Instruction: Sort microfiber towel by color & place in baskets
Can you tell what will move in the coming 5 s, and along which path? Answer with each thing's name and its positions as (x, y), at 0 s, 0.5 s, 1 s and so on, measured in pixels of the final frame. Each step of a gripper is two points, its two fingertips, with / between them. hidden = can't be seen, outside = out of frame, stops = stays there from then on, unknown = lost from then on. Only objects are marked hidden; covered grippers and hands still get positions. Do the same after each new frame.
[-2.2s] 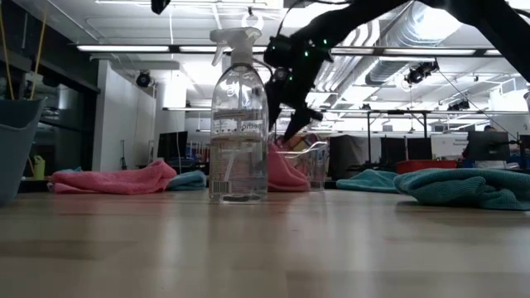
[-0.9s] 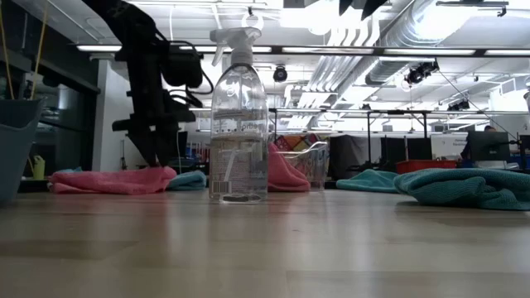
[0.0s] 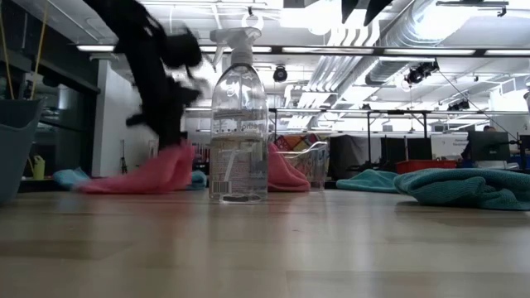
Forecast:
pink towel: (152, 175) (197, 48) (279, 88) (268, 143) (261, 160) stops
robot's left gripper: (176, 150)/(177, 150) (205, 8)/(205, 8) (267, 47)/(267, 47) (261, 130)/(261, 130) (248, 135)/(251, 134) (209, 98)/(218, 93) (237, 112)/(238, 111) (269, 142)/(269, 142) (276, 127)/(276, 127) (276, 107)/(276, 107) (279, 157)/(279, 157)
robot's right gripper: (344, 25)/(364, 26) (343, 25)/(364, 25) (343, 24)/(364, 25) (343, 24)/(364, 25) (343, 24)/(365, 24) (343, 24)/(365, 25) (351, 28)/(371, 27) (353, 42)/(373, 39) (348, 41)/(369, 39) stops

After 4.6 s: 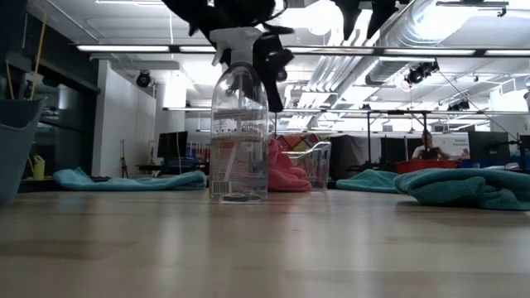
pink towel: (263, 160) (263, 160) (263, 160) (263, 162) (264, 164) (265, 165) (262, 165) (261, 166) (260, 166) (250, 166) (235, 165)
pink towel: (275, 178) (275, 178) (275, 178) (275, 179) (277, 180) (279, 180) (276, 180) (275, 180) (274, 180) (266, 180) (253, 180)
clear plastic bin: (276, 166) (276, 166) (276, 166) (276, 166) (278, 166) (281, 166) (277, 166) (275, 166) (275, 166) (267, 166) (253, 166)
robot's left gripper: (280, 112)/(280, 112) (279, 155)/(279, 155) (274, 137)/(274, 137) (266, 144)/(266, 144) (255, 154)/(255, 154) (259, 166)/(259, 166) (245, 150)/(245, 150) (280, 105)/(280, 105) (281, 156)/(281, 156) (263, 168)/(263, 168) (246, 179)/(246, 179)
robot's right gripper: (347, 40)/(368, 38) (346, 41)/(367, 39) (346, 40)/(367, 39) (344, 40)/(366, 39) (337, 38)/(359, 40) (331, 36)/(353, 40) (326, 32)/(348, 37) (321, 29)/(343, 36) (317, 27)/(339, 36) (313, 21)/(336, 32) (313, 21)/(336, 32)

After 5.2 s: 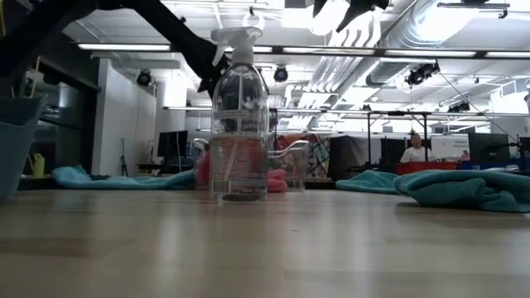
robot's left gripper: (252, 168)/(252, 168) (245, 105)/(245, 105) (214, 118)/(215, 118) (226, 146)/(226, 146) (239, 119)/(239, 119) (230, 137)/(230, 137) (229, 146)/(229, 146) (229, 142)/(229, 142) (228, 162)/(228, 162) (243, 129)/(243, 129) (223, 114)/(223, 114)

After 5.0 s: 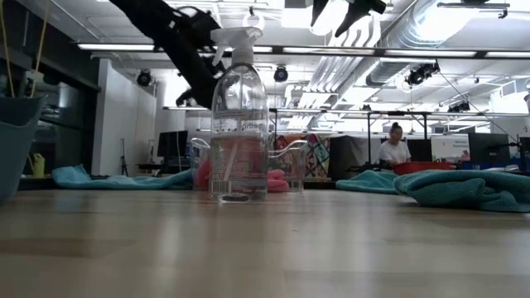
light blue towel: (130, 181) (130, 181) (130, 181) (130, 181) (130, 174) (153, 58) hidden (79, 35) (120, 22) (177, 11) hidden
robot's left gripper: (227, 117)/(227, 117) (165, 124)/(165, 124) (123, 160)/(130, 160) (112, 192)/(121, 195) (119, 157)/(119, 157) outside outside outside outside outside outside

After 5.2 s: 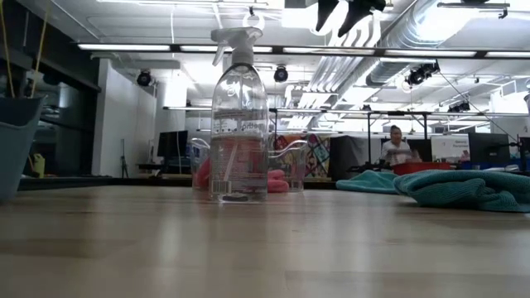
teal towel: (381, 182) (381, 182) (381, 182) (381, 182) (381, 182) (381, 182) (381, 182) (369, 168) (349, 145) (329, 123) (230, 95)
robot's left gripper: outside outside outside outside (93, 23)/outside (193, 64)/(200, 48) (195, 61)/(202, 45) (201, 53)/(209, 36) (224, 2)/outside outside outside
robot's right gripper: (317, 32)/(338, 37) (317, 32)/(338, 37) (317, 32)/(338, 37) (316, 31)/(337, 37) (316, 32)/(335, 35) (352, 107)/(369, 104) (373, 172)/(395, 169) (391, 188)/(414, 183) (411, 193)/(414, 193) (320, 48)/(320, 48) outside

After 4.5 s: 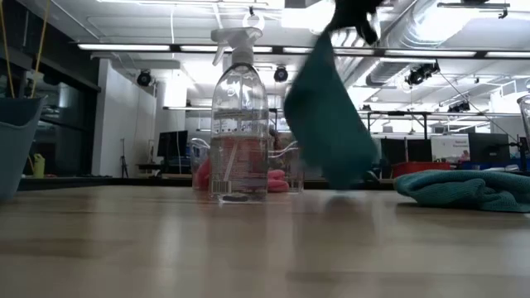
teal towel: (329, 123) (230, 95) (131, 68) (74, 43) (187, 28) (278, 17) hidden hidden hidden hidden hidden
robot's right gripper: (320, 48)/(320, 48) outside outside outside outside outside outside outside outside outside outside

